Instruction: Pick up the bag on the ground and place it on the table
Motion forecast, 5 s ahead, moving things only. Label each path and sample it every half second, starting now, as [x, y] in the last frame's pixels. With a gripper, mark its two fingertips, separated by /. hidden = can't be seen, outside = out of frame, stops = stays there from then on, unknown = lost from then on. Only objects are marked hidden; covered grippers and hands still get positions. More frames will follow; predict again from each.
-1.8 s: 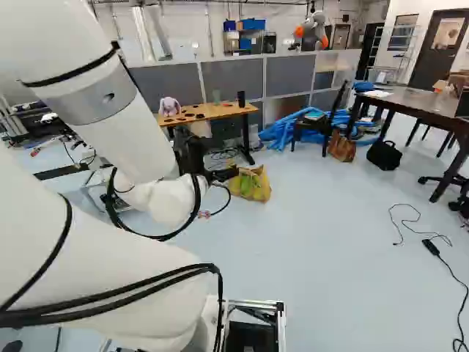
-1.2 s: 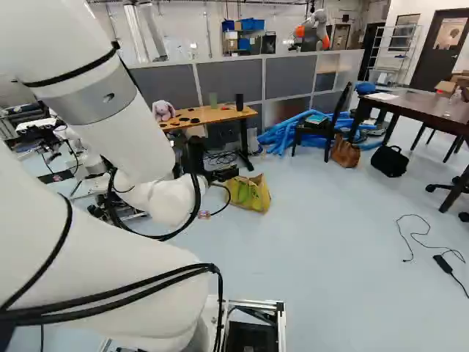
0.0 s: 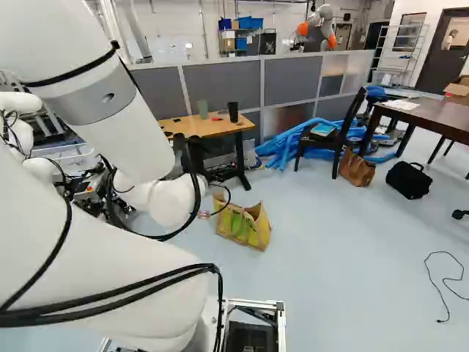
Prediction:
yellow and green tote bag: [243, 224] [241, 238] [240, 247] [239, 252] [239, 257] stops
black gripper with orange fingertips: [180, 135]/[196, 143] [180, 135]/[196, 143] [181, 138]/[199, 145] [183, 144]/[205, 148] [185, 150]/[210, 150] [189, 159]/[218, 159] [192, 170]/[223, 170] [196, 182]/[228, 181] [199, 190]/[231, 191] [201, 198]/[234, 200] [204, 205]/[236, 207]

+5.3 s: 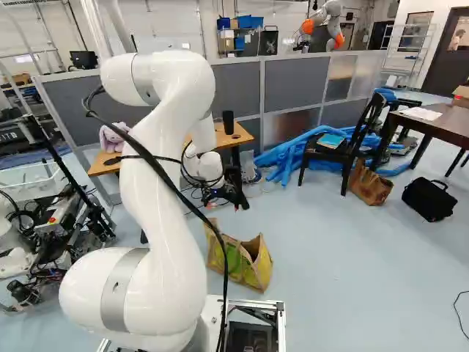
black gripper with orange fingertips: [204, 208]/[236, 210] [207, 215]/[237, 213] [209, 222]/[237, 214] [212, 230]/[235, 216] [214, 235]/[235, 219] [216, 240]/[234, 222] [217, 245]/[234, 226] [218, 249]/[234, 230] [219, 252]/[234, 234] [221, 255]/[232, 240] [225, 254]/[229, 247]

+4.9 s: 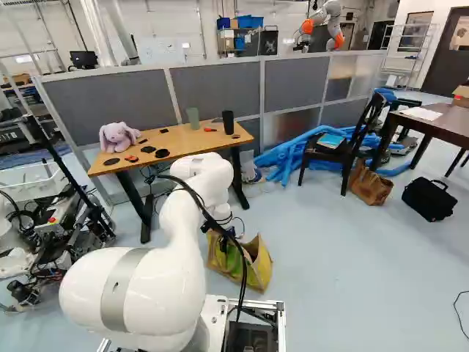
yellow and green tote bag: [239, 259] [238, 259] [236, 258] [235, 255] [234, 252] [233, 249] [233, 245] [232, 241] [231, 237] [231, 233] [230, 230]
black gripper with orange fingertips: [224, 254]/[229, 246] [226, 252]/[229, 248] [226, 247]/[229, 245] [226, 243]/[228, 240] [225, 239]/[228, 236] [225, 235]/[227, 232] [224, 231]/[226, 228] [223, 227]/[226, 224] [223, 223]/[225, 220] [222, 219]/[224, 216] [221, 215]/[223, 212]

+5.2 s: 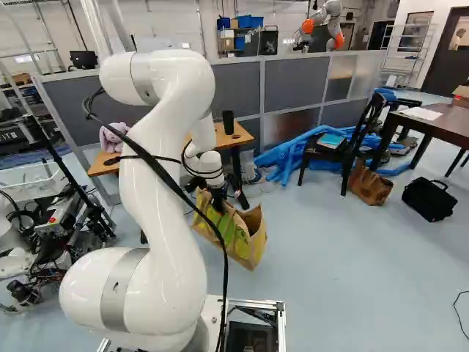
yellow and green tote bag: [230, 228] [229, 224] [229, 221] [228, 217] [228, 213] [228, 210] [229, 207] [229, 200] [228, 192] [227, 184] [226, 175]
black gripper with orange fingertips: [221, 214]/[223, 211] [219, 210]/[221, 208] [218, 207]/[220, 204] [217, 204]/[220, 201] [217, 201]/[219, 198] [217, 198]/[219, 195] [218, 195]/[220, 192] [217, 189]/[219, 186] [216, 182]/[218, 179] [215, 175]/[217, 172] [214, 167]/[216, 164]

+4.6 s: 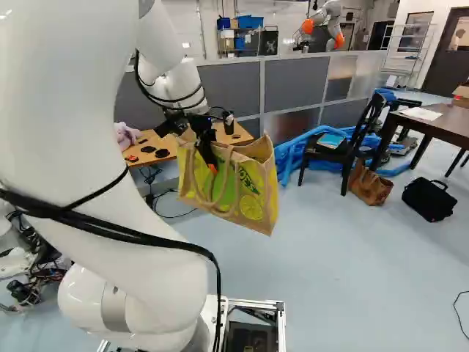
yellow and green tote bag: [227, 182] [226, 173] [225, 162] [224, 152] [223, 142] [221, 131] [220, 124] stops
black gripper with orange fingertips: [215, 174]/[217, 171] [213, 166]/[216, 163] [212, 156]/[214, 153] [210, 147]/[212, 144] [207, 138]/[210, 135] [205, 128]/[207, 125] [204, 122]/[207, 119] stops

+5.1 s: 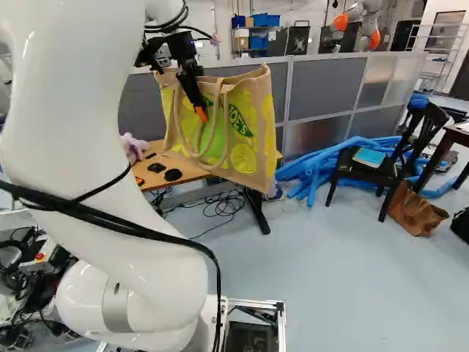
yellow and green tote bag: [219, 126] [219, 126] [219, 126] [218, 126] [217, 126] [215, 131] [214, 139] [213, 145] [214, 151] [216, 155] [216, 156]
black gripper with orange fingertips: [204, 122]/[207, 119] [204, 122]/[207, 119] [204, 122]/[207, 119] [204, 122]/[206, 119] [203, 122]/[205, 119] [202, 126]/[204, 123] [202, 133]/[204, 131] [202, 140]/[204, 137] [203, 146]/[206, 143] [205, 151]/[207, 148] [205, 152]/[207, 149]

